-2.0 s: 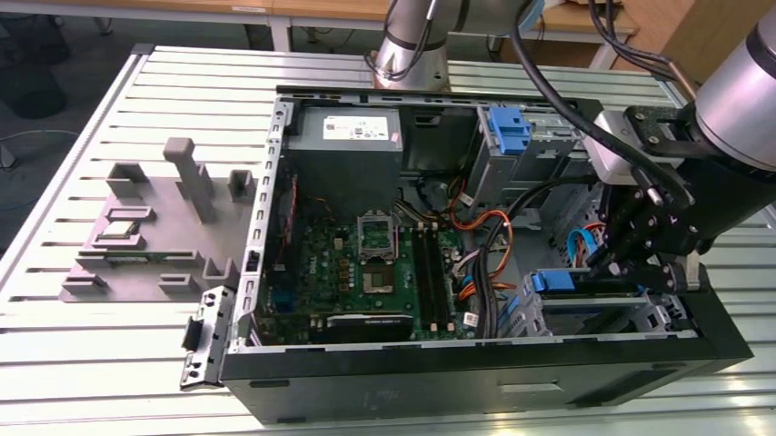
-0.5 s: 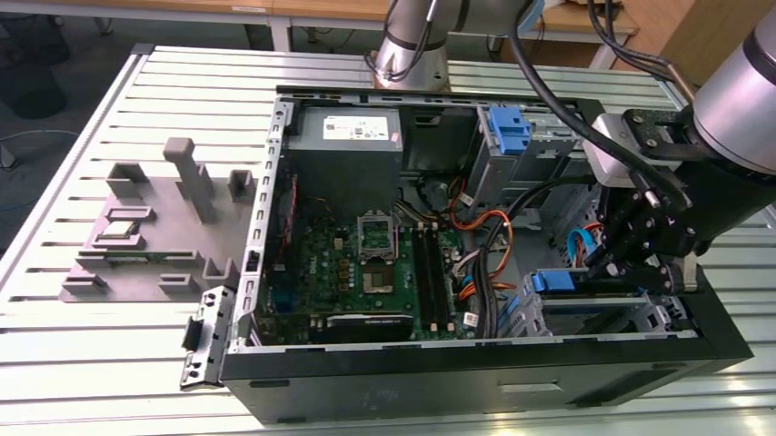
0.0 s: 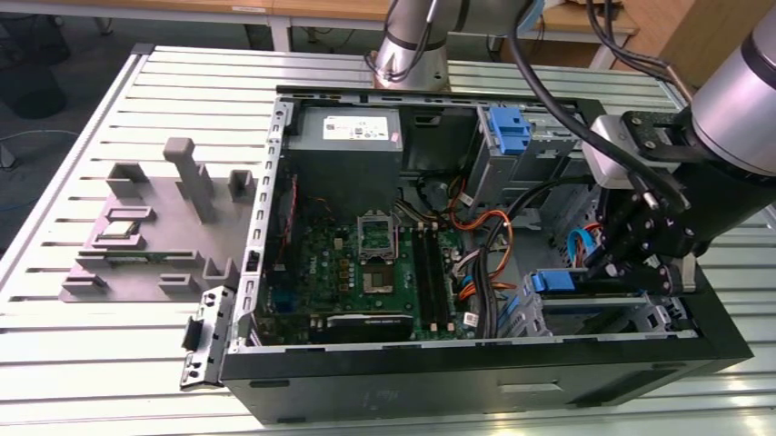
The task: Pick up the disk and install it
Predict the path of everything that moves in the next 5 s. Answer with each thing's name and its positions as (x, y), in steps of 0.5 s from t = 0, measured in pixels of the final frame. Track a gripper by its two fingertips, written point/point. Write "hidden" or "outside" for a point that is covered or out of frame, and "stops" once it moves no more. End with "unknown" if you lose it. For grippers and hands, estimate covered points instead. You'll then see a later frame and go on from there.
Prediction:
black robot gripper: (582, 266)/(590, 271) (581, 267)/(590, 272) (581, 268)/(590, 272) (581, 268)/(590, 272) (583, 263)/(594, 271) (588, 256)/(601, 268) (596, 248)/(608, 265) stops

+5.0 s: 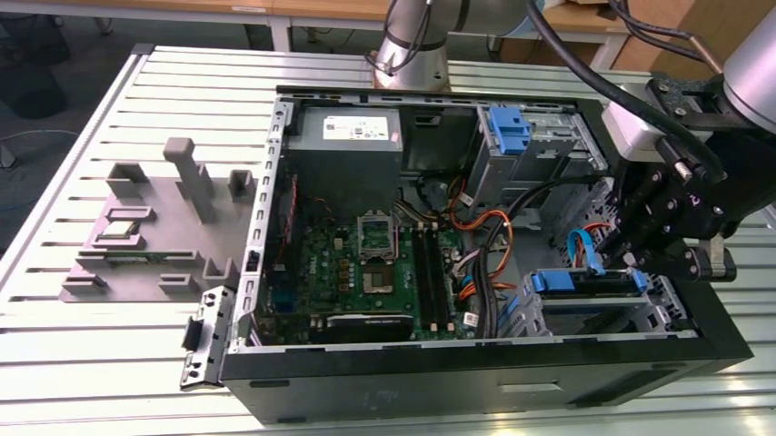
black robot gripper: (599, 248)/(611, 265) (600, 246)/(612, 263) (600, 241)/(612, 258) (598, 231)/(610, 247) (597, 221)/(609, 237) (595, 213)/(608, 229) (595, 210)/(610, 230) (595, 207)/(612, 231) (595, 205)/(614, 231) stops

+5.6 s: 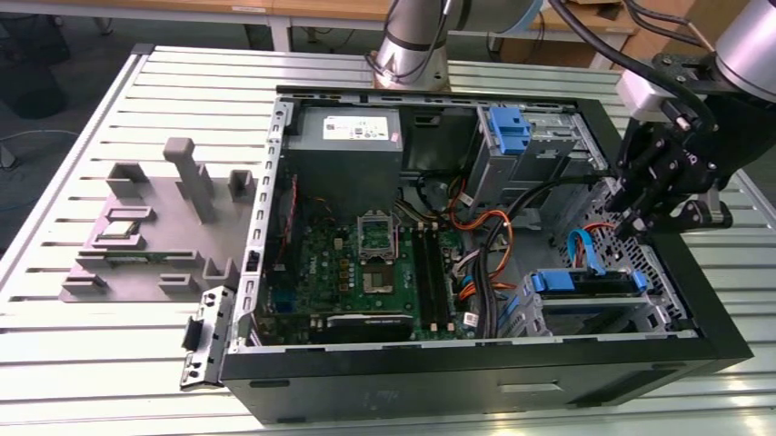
black robot gripper: (603, 207)/(620, 235) (604, 210)/(618, 234) (604, 214)/(617, 234) (605, 217)/(616, 233) (606, 220)/(615, 233) (601, 225)/(609, 235) (600, 228)/(608, 238) (600, 231)/(609, 241) (600, 234)/(609, 243) (599, 238)/(608, 248) (600, 242)/(608, 251)

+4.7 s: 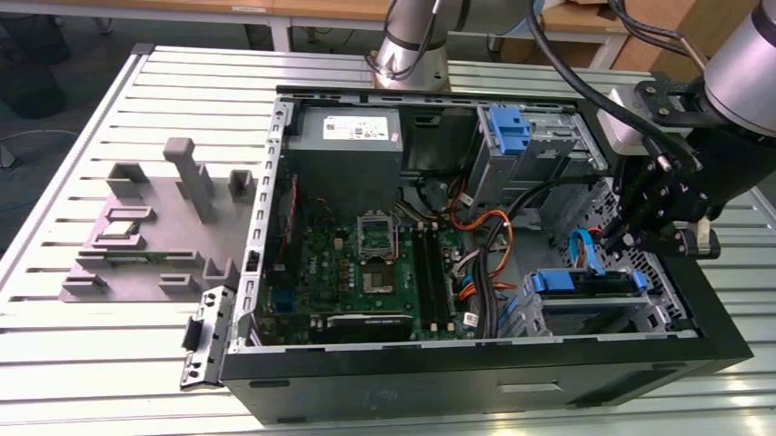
red and orange power cable: (590, 245) (592, 247) (593, 249) (595, 250) (596, 252) (597, 253) stops
black robot gripper: (599, 240)/(607, 249) (600, 244)/(609, 253) (602, 247)/(610, 256) (604, 251)/(612, 259) (605, 254)/(613, 263) (607, 257)/(615, 267) (607, 260)/(616, 270) (607, 263)/(616, 272) stops

